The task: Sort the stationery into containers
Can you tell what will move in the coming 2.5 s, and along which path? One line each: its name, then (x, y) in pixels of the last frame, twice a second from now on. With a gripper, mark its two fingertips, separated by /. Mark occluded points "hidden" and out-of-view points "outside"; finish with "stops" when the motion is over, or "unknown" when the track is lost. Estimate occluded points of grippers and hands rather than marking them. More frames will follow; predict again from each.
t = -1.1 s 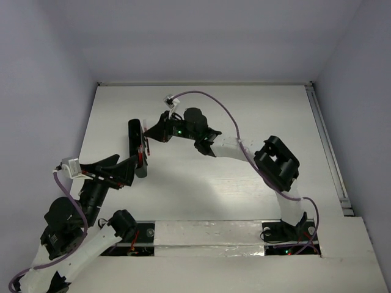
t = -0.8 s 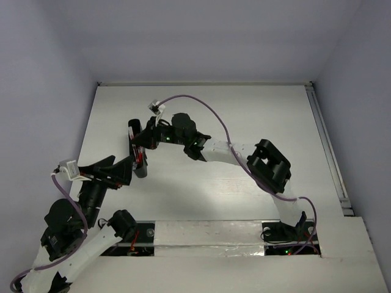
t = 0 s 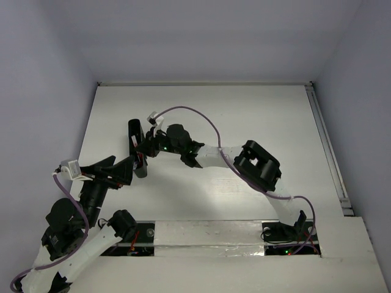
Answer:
red pen: (136, 151) (136, 156) (140, 158) stops
robot's left gripper: (114, 155)/(132, 155) (113, 155)/(132, 155) (113, 155)/(132, 155) (113, 155)/(132, 155) (124, 151)/(143, 153) (130, 147)/(150, 151)
robot's right gripper: (135, 148)/(135, 147) (133, 159)/(138, 153) (133, 158)/(141, 148) (153, 153)/(155, 150) (212, 140)/(214, 139) (251, 142)/(270, 145)

